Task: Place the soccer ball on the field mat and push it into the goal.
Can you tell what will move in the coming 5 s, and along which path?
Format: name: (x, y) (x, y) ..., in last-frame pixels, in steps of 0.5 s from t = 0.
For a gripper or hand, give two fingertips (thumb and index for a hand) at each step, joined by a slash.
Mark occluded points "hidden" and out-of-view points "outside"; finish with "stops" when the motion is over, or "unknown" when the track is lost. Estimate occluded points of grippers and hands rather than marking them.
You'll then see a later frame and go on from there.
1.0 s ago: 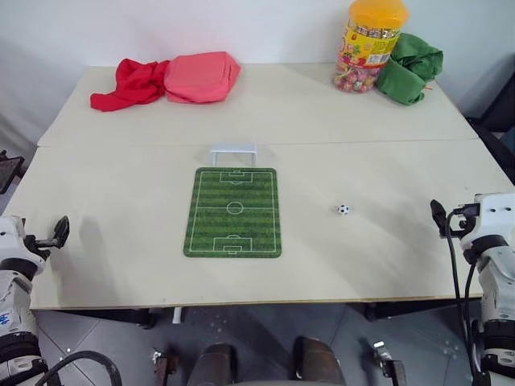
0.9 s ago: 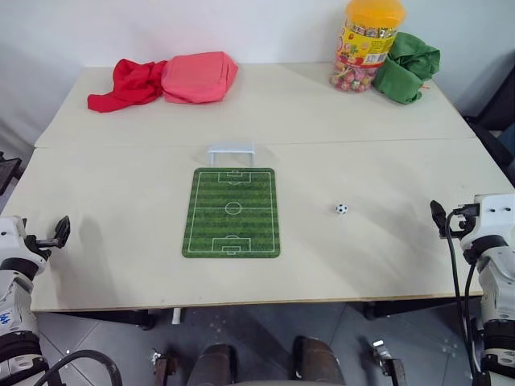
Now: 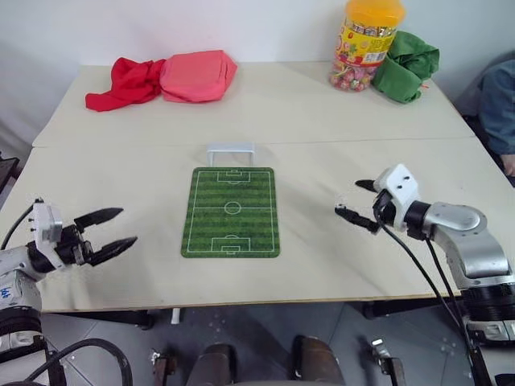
small black and white soccer ball: (341, 209) (341, 209) (341, 209) (272, 231) (229, 244) (224, 243) (221, 244) (221, 244) (221, 243) (218, 220) (214, 189)
left gripper: (123, 209)/(137, 237) (127, 221)/(139, 252) (130, 227)/(141, 259) (146, 236)/(154, 271) (151, 244)/(158, 281) (146, 243)/(154, 279) (146, 238)/(154, 273) (145, 236)/(154, 272) (144, 240)/(153, 275) (139, 233)/(149, 269) (134, 214)/(148, 248)
right gripper: (355, 183)/(335, 210) (336, 194)/(322, 216) (331, 200)/(326, 209) (261, 225)/(259, 237) (217, 240)/(217, 253) (212, 238)/(213, 252) (210, 234)/(210, 258) (195, 223)/(194, 248) (218, 255)/(217, 259) (223, 225)/(223, 229) (232, 187)/(233, 191)
human hand: (507, 174)/(513, 176) (510, 173)/(513, 175) (511, 171)/(513, 174) (507, 171)/(513, 172) (508, 174)/(513, 174) (505, 173)/(512, 174) (501, 170)/(509, 171) (501, 171)/(509, 172) (499, 170)/(507, 171) (499, 170)/(507, 171) (495, 168)/(503, 169)

